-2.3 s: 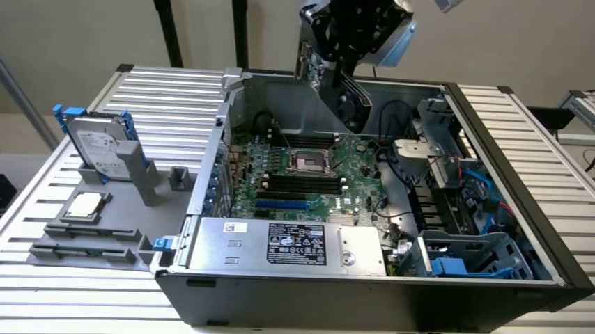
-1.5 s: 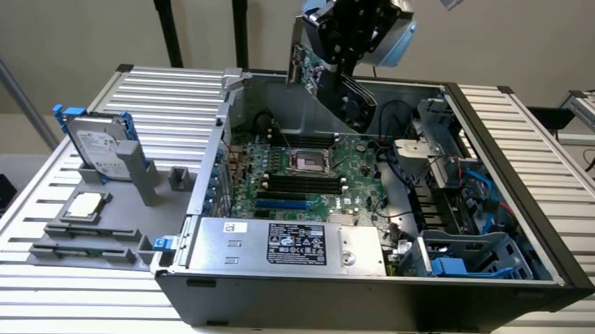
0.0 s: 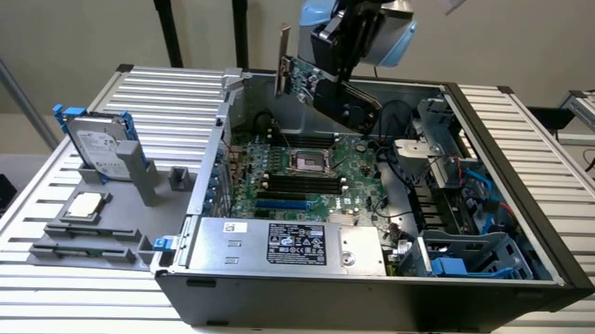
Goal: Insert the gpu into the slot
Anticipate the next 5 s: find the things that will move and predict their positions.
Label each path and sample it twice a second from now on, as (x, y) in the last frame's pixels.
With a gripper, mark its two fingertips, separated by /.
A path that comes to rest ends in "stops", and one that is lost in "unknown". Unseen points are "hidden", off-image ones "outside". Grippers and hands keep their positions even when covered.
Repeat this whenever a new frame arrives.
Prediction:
graphics card: (329, 95) (327, 97) (326, 101) (324, 105) (323, 109) (322, 114) (321, 120) (320, 127) (320, 136) (316, 144) (310, 152)
gripper: (336, 87)/(329, 92) (334, 90)/(329, 95) (333, 93)/(329, 99) (332, 96)/(329, 102) (331, 100)/(329, 106) (330, 104)/(329, 110) (328, 109)/(328, 116) (328, 117)/(327, 124) (327, 126)/(327, 133) (325, 135)/(325, 143) (318, 142)/(317, 150)

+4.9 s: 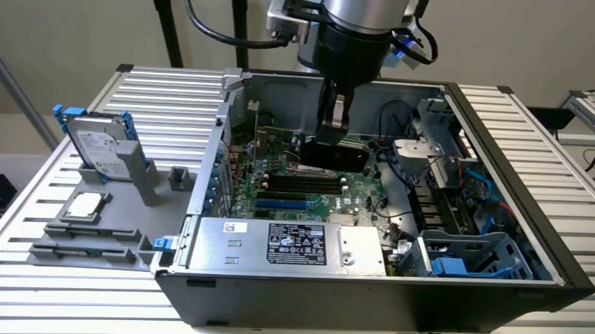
graphics card: (311, 151) (305, 156) (298, 161) (291, 166) (287, 170) (286, 172) (286, 173) (286, 175) (284, 177) (283, 180) (282, 183)
gripper: (319, 140)/(319, 149) (311, 147)/(311, 155) (302, 153)/(302, 162) (296, 156)/(295, 165) (294, 159)/(293, 167) (293, 162)/(293, 171) (293, 163)/(292, 172) (293, 165)/(292, 173) (291, 167)/(290, 176) (290, 171)/(290, 179) (290, 174)/(289, 182)

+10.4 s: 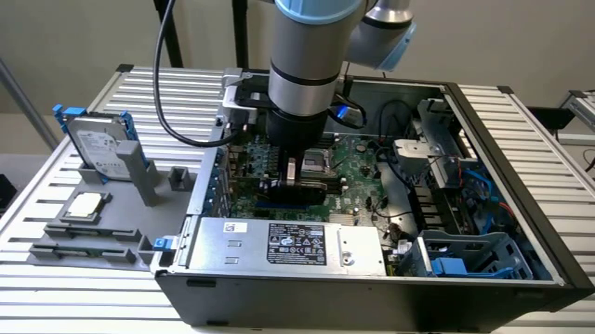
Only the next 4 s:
gripper: (285, 181)/(284, 189) (285, 182)/(284, 190) (284, 183)/(284, 191) (284, 184)/(284, 192) (284, 187)/(284, 195) (284, 187)/(284, 195) (284, 182)/(284, 193) (284, 173)/(284, 185) (276, 169)/(275, 178)

